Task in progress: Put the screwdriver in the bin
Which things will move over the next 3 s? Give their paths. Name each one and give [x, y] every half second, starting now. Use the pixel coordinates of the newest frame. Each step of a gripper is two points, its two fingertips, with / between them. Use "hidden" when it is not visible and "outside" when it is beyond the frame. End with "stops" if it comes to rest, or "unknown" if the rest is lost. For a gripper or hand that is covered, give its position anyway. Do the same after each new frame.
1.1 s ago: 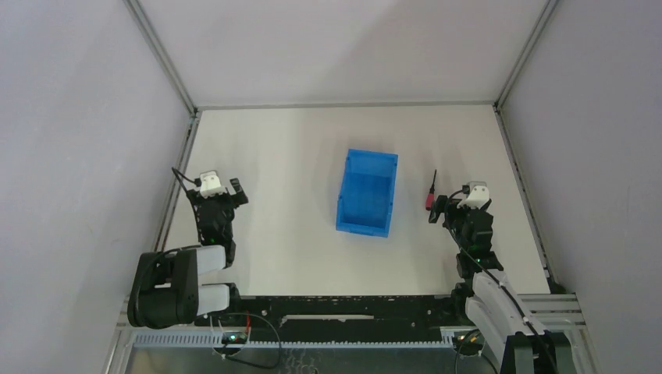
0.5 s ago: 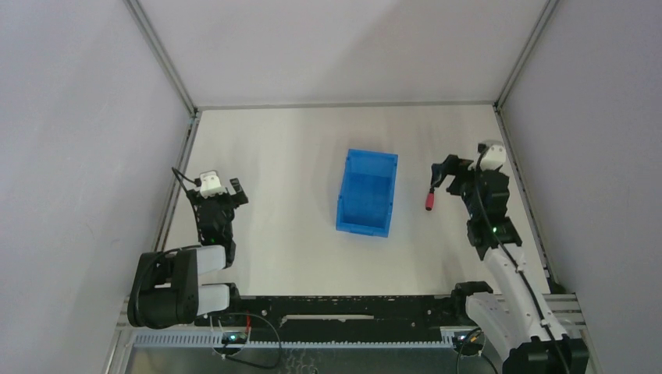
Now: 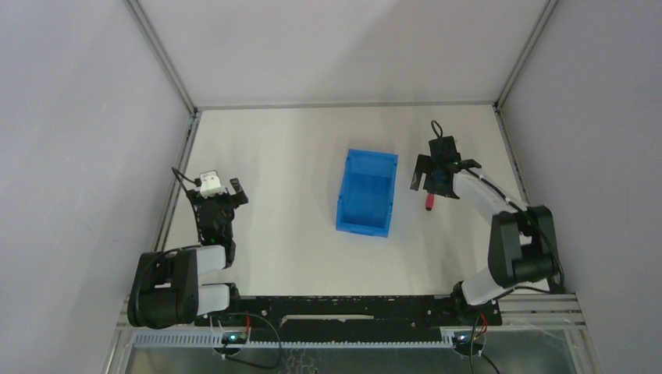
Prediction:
red-handled screwdriver: [431, 191] [434, 185] [439, 171] [393, 164] [370, 187] [365, 197] [365, 200]
right gripper: [414, 189]/[451, 197] [421, 192]/[444, 196] [433, 176]/[444, 178] [389, 173]/[398, 174] [366, 194]/[375, 194] [360, 202]/[370, 203] [356, 195]/[378, 197]

